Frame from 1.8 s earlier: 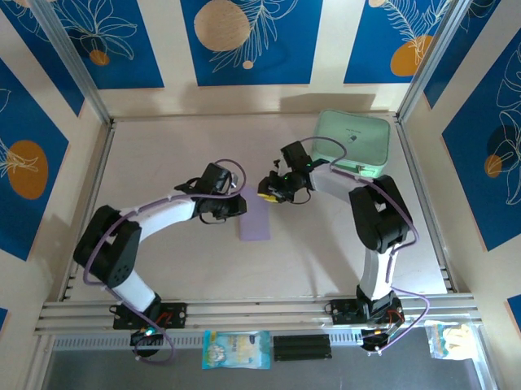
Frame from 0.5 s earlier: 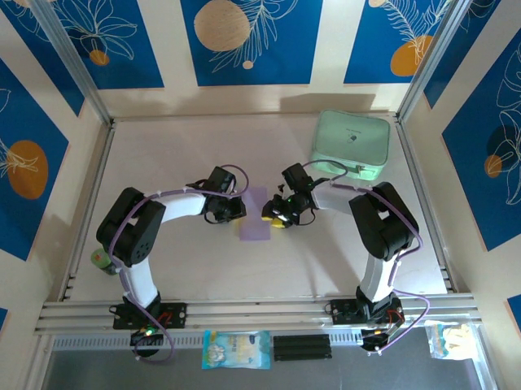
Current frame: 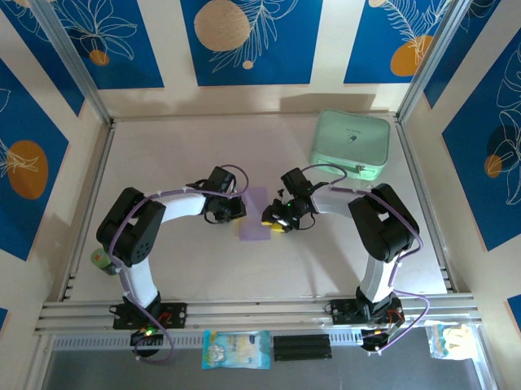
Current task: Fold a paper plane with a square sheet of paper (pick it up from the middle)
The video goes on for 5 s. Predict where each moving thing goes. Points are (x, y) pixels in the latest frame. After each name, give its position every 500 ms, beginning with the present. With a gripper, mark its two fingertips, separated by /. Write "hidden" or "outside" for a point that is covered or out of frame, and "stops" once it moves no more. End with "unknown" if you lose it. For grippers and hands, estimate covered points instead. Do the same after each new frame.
robot's left gripper: (241, 215)/(243, 214) (241, 215)/(243, 214) (241, 215)/(244, 214) (243, 213)/(247, 212) (246, 204)/(250, 203) (246, 209)/(250, 208) stops
robot's right gripper: (264, 224)/(272, 228) (263, 232)/(271, 235) (264, 229)/(269, 232) (266, 226)/(267, 227) (273, 228)/(273, 228) (272, 227)/(274, 229) (273, 226)/(275, 228) (273, 228)/(273, 228) (261, 220)/(261, 220) stops

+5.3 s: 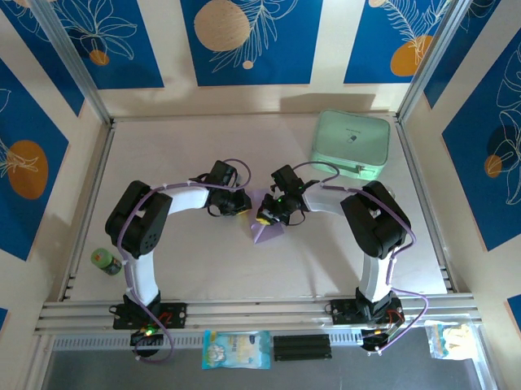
robot's left gripper: (247, 209)/(250, 208) (247, 209)/(250, 208) (247, 209)/(250, 208) (247, 209)/(250, 208) (248, 209)/(250, 208) (248, 209)/(251, 208) (237, 199)/(242, 197) (230, 205)/(237, 201) (248, 216)/(249, 215) (252, 221)/(253, 220) (252, 219)/(252, 219)

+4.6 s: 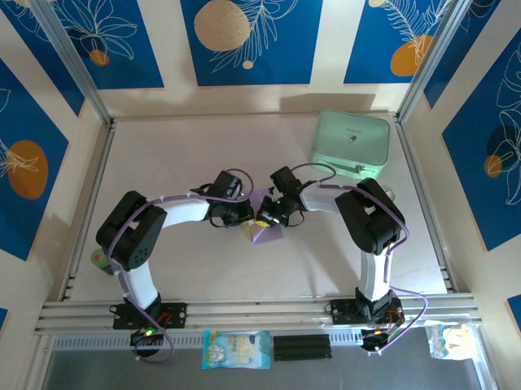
robot's left gripper: (253, 219)/(253, 219) (252, 219)/(252, 219) (252, 219)/(252, 219) (252, 219)/(254, 218) (257, 227)/(260, 226) (257, 232)/(259, 231) (256, 233)/(258, 232) (259, 236)/(260, 235) (258, 237)/(259, 237) (252, 243)/(253, 243) (256, 232)/(257, 232)

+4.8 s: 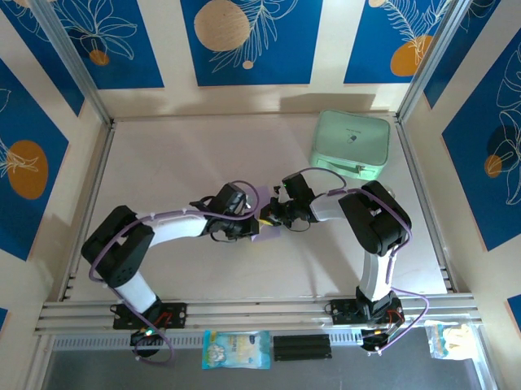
robot's left gripper: (256, 232)/(258, 232) (255, 234)/(256, 234) (255, 234)/(256, 234) (256, 234)/(256, 234) (253, 236)/(253, 236) (249, 236)/(251, 236) (253, 234)/(254, 234) (253, 234)/(254, 233) (253, 234)/(253, 234) (253, 220)/(255, 220) (250, 222)/(250, 222)
robot's right gripper: (262, 219)/(262, 219) (261, 219)/(261, 219) (268, 219)/(268, 219) (260, 224)/(260, 224) (260, 225)/(260, 225) (260, 225)/(260, 225) (259, 224)/(260, 224) (264, 216)/(265, 216) (280, 200)/(280, 201) (278, 204)/(285, 208) (268, 218)/(273, 221)

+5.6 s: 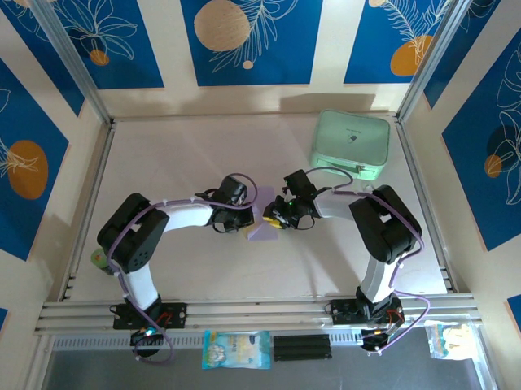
purple folded paper: (260, 213) (261, 212) (260, 211) (260, 211) (260, 206) (260, 197) (260, 187) (259, 184) (257, 184) (248, 184) (239, 185)
robot's left gripper: (251, 222)/(251, 221) (252, 222)/(253, 222) (252, 223)/(253, 222) (252, 223)/(253, 223) (245, 220)/(250, 218) (238, 215)/(253, 201) (253, 205)/(261, 195) (258, 201)/(261, 195) (259, 200)/(261, 198) (259, 202)/(259, 201) (233, 197)/(234, 197)
robot's right gripper: (266, 218)/(271, 222) (264, 217)/(269, 220) (263, 216)/(267, 219) (261, 217)/(264, 219) (262, 219)/(262, 219) (263, 192)/(263, 192) (262, 185)/(262, 185) (262, 187)/(262, 187) (263, 187)/(263, 188) (270, 185)/(274, 191) (298, 180)/(310, 189)

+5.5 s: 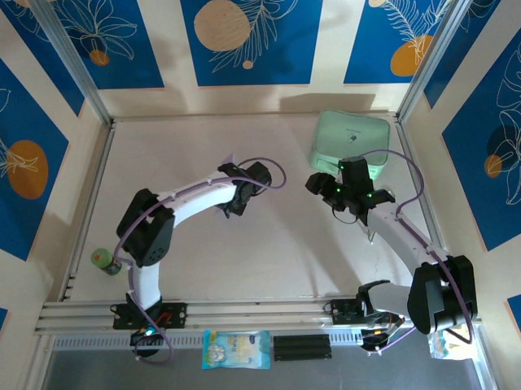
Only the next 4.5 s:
purple folded paper: (230, 185) (232, 191) (234, 196) (237, 201) (239, 201) (242, 201) (244, 203) (247, 205) stops
robot's left gripper: (222, 203)/(223, 203) (243, 216)/(261, 219) (203, 210)/(226, 200) (195, 213)/(218, 200) (199, 212)/(220, 200) (201, 211)/(222, 199) (204, 212)/(225, 199) (212, 213)/(230, 201) (225, 223)/(237, 214) (230, 228)/(238, 222)
robot's right gripper: (311, 184)/(326, 195) (314, 187)/(328, 198) (257, 200)/(267, 204) (234, 212)/(242, 215) (243, 216)/(250, 216) (236, 212)/(243, 214) (244, 224)/(250, 225) (251, 216)/(256, 218) stops

